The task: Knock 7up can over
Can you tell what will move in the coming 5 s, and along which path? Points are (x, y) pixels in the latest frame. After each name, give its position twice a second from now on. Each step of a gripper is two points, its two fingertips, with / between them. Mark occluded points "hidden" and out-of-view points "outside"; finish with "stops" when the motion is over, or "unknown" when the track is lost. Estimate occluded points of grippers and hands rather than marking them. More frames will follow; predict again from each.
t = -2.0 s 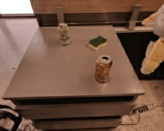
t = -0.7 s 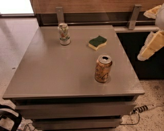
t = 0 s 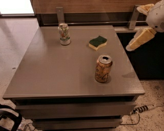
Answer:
robot gripper with yellow fingers: (128, 49)/(138, 9) (116, 42)/(125, 5) (105, 39)/(115, 5) (96, 37)/(106, 7) (87, 36)/(100, 9) (85, 36)/(98, 10) (83, 37)/(95, 13) (79, 38)/(91, 15) (75, 39)/(87, 17) (70, 39)/(82, 19) (67, 40)/(79, 21)

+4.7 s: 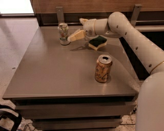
white 7up can: (64, 34) (64, 34) (64, 34) (64, 34) (64, 34) (64, 34) (63, 34) (65, 34) (69, 35) (72, 35) (73, 33)
robot gripper with yellow fingers: (69, 39)/(80, 20) (66, 40)/(78, 21) (63, 40)/(75, 22) (61, 40)/(71, 23) (59, 37)/(67, 25) (59, 35)/(65, 27) (58, 35)/(64, 27) (59, 35)/(65, 27) (63, 37)/(68, 29) (66, 37)/(71, 29) (67, 35)/(72, 28)

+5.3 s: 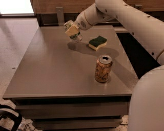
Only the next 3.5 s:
white 7up can: (73, 31) (73, 32) (73, 34) (73, 36) (71, 38) (69, 39) stops
robot gripper with yellow fingers: (67, 34)/(72, 26) (67, 34)/(72, 27) (67, 36)/(72, 29) (67, 38)/(71, 31) (65, 41)/(69, 34) (64, 43)/(68, 35) stops

